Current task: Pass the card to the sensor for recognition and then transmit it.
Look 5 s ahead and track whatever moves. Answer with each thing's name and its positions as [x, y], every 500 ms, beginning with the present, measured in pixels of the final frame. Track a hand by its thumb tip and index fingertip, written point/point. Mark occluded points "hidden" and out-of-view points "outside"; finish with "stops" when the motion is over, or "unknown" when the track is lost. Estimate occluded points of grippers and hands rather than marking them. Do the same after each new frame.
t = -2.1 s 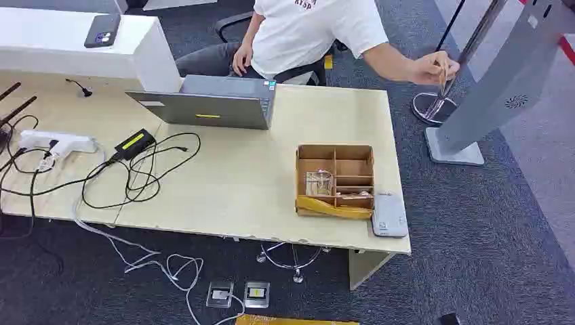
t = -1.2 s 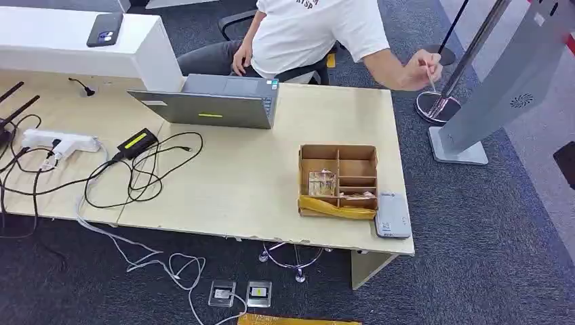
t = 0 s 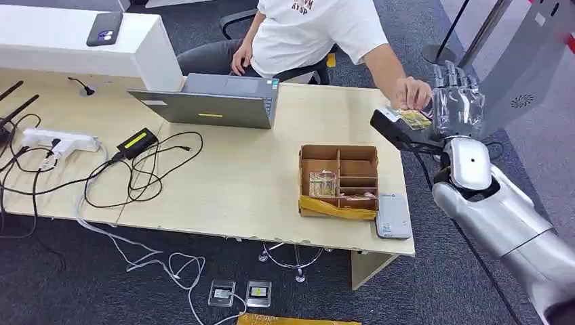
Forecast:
yellow printed card: [413, 118] [414, 118] [414, 130] [411, 151] [417, 172] [417, 191] [413, 201] [407, 197] [417, 186] [416, 162] [400, 133]
human hand on the right: [401, 104]/[411, 108] [390, 107]/[399, 112] [368, 118]/[376, 123] [348, 138]/[353, 142] [344, 139]/[350, 145] [340, 140]/[347, 145] [339, 140]/[347, 145] [343, 139]/[349, 145] [371, 131]/[381, 135] [387, 123]/[399, 126] [384, 118]/[395, 121]
five-fingered robot hand: [421, 115]/[438, 66] [417, 119]/[427, 86] [415, 130]/[420, 107] [412, 153]/[417, 133] [417, 174]/[424, 157] [417, 192]/[425, 177] [412, 203]/[418, 189] [406, 200]/[411, 188] [416, 190]/[423, 177] [415, 165]/[424, 150] [401, 134]/[409, 116]

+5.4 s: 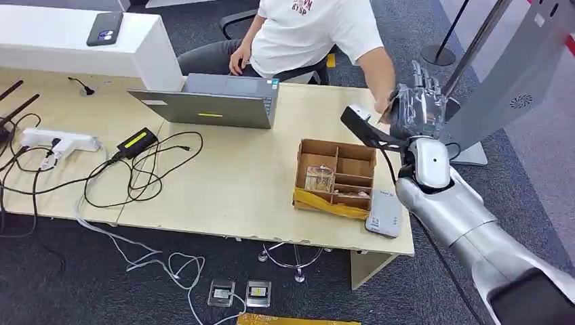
yellow printed card: [388, 110] [359, 130] [343, 137] [333, 130] [323, 127] stops
human hand on the right: [381, 114]/[392, 117] [362, 133]/[368, 142] [350, 131]/[355, 142] [341, 123]/[344, 132] [328, 124]/[330, 136] [325, 135]/[327, 142] stops
five-fingered robot hand: [390, 109]/[398, 88] [378, 131]/[399, 85] [355, 160]/[380, 106] [349, 195]/[364, 141] [342, 215]/[349, 162] [342, 213]/[343, 162] [340, 209]/[338, 162] [342, 209]/[342, 163] [345, 209]/[347, 164] [348, 202]/[349, 176] [349, 193]/[350, 181]

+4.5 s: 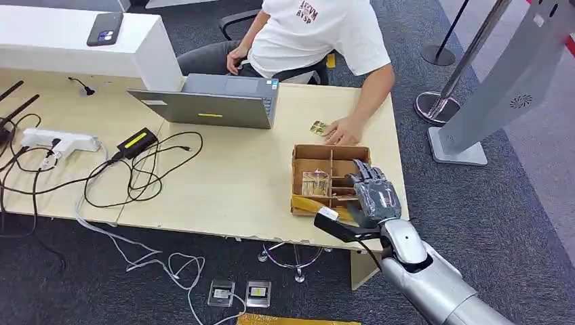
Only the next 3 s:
yellow printed card: [347, 198] [345, 191] [341, 185] [365, 149] [385, 114] [386, 91] [381, 92]
human hand on the right: [323, 134]/[326, 143] [323, 134]/[326, 144] [324, 135]/[326, 145] [352, 132]/[357, 139] [376, 126]/[385, 129] [383, 105]/[394, 104] [376, 95]/[388, 97]
five-fingered robot hand: [348, 202]/[349, 176] [349, 193]/[350, 181] [347, 187]/[349, 176] [370, 152]/[374, 137] [389, 118]/[394, 98] [387, 94]/[394, 66] [370, 89]/[385, 41]

